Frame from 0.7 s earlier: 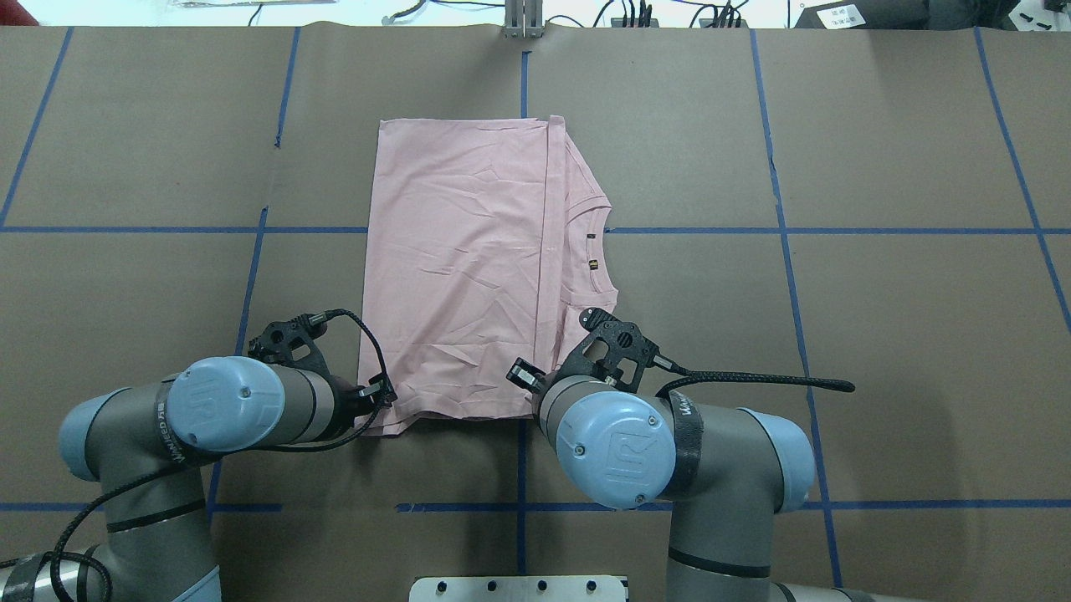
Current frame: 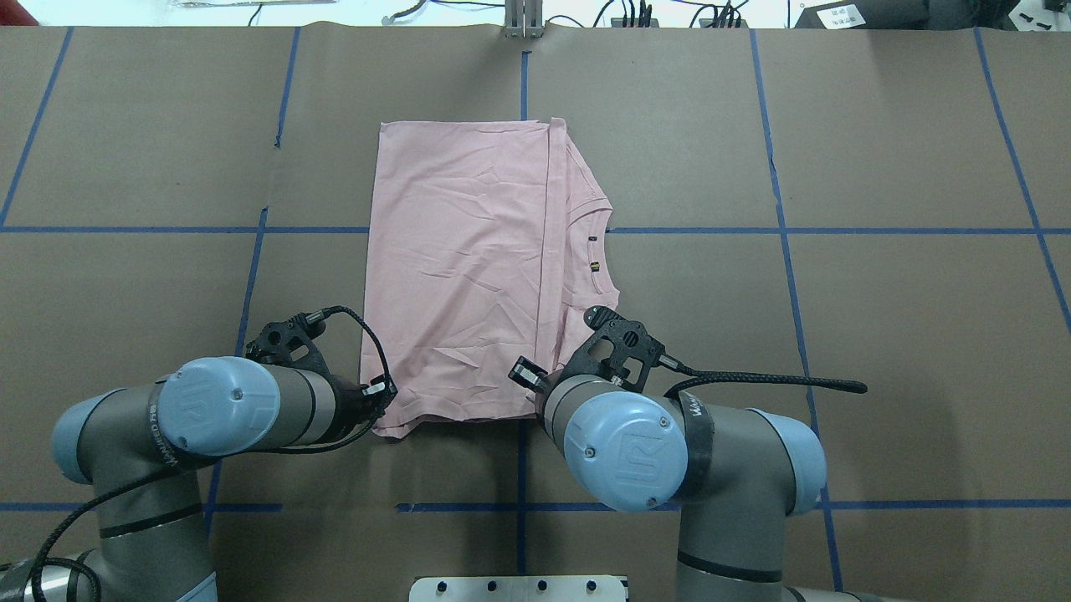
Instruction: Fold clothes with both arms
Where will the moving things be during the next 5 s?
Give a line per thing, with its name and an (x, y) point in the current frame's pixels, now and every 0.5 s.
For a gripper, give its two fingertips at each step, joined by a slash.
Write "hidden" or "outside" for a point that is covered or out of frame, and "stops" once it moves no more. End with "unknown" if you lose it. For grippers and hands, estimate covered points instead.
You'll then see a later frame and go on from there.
pink shirt: (480, 274) (495, 275) (509, 275) (520, 274) (516, 264) stops
robot's left gripper: (378, 410)/(382, 408) (382, 416)/(383, 416) (416, 313)/(417, 312) (413, 223)/(414, 222) (413, 191)/(415, 190) (377, 133)/(410, 122) (285, 108)/(319, 101) (48, 63)/(82, 70) outside outside outside
robot's right gripper: (548, 387)/(549, 387) (581, 435)/(582, 436) (596, 319)/(597, 320) (579, 216)/(580, 216) (584, 188)/(585, 189) (616, 108)/(647, 131) (715, 77)/(765, 109) (937, 78)/(996, 92) (1069, 117)/outside outside outside

